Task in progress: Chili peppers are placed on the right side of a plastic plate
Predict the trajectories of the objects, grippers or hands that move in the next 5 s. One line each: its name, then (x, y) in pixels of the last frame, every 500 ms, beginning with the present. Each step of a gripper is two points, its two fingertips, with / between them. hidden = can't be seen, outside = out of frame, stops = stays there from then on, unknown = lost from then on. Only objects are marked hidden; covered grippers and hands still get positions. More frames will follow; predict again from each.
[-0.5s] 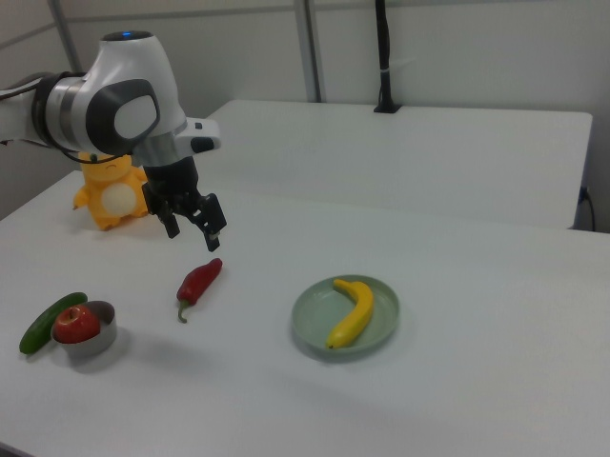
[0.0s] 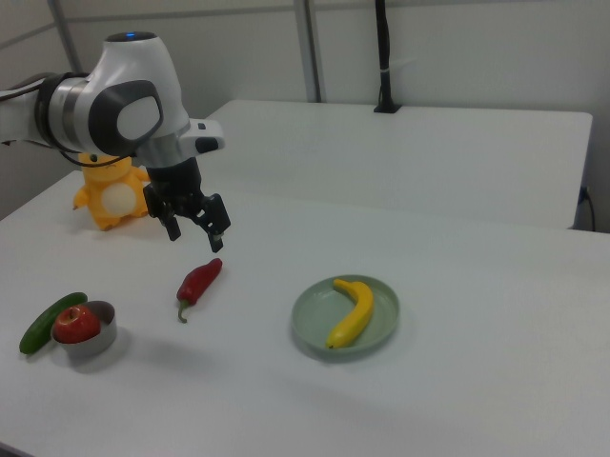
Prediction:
red chili pepper: (198, 283) (198, 283) (198, 283) (198, 283) (198, 283) (198, 283) (198, 283) (203, 278) (210, 271) (216, 265) (238, 252)
gripper: (216, 249)/(178, 239) (216, 249)/(178, 239) (216, 254)/(177, 244) (221, 253)/(184, 243) (210, 263)/(177, 252) (208, 278)/(176, 270) (215, 290)/(185, 283) (211, 294)/(198, 292) (213, 294)/(200, 292) (220, 282)/(207, 280) (245, 259)/(232, 257)

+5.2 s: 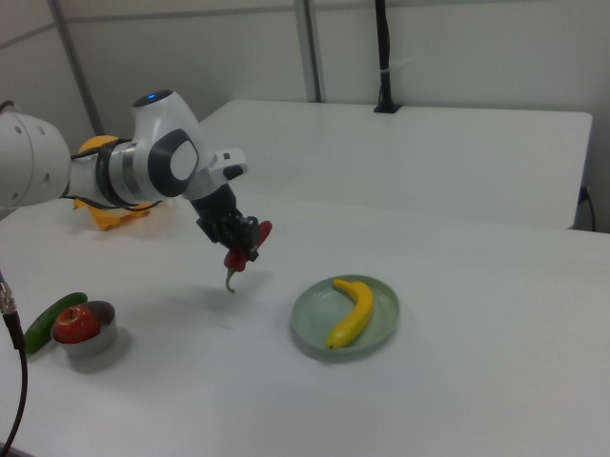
red chili pepper: (247, 248) (307, 262) (356, 287) (397, 319) (409, 316) (412, 327) (414, 337) stops
gripper: (255, 258)/(241, 256) (315, 267)/(299, 267) (371, 295)/(352, 294) (409, 328)/(390, 325) (420, 328)/(402, 325) (432, 324)/(387, 317) (430, 309)/(386, 299) (376, 270)/(339, 249) (290, 258)/(256, 242) (239, 257)/(205, 246) (218, 241)/(183, 231)

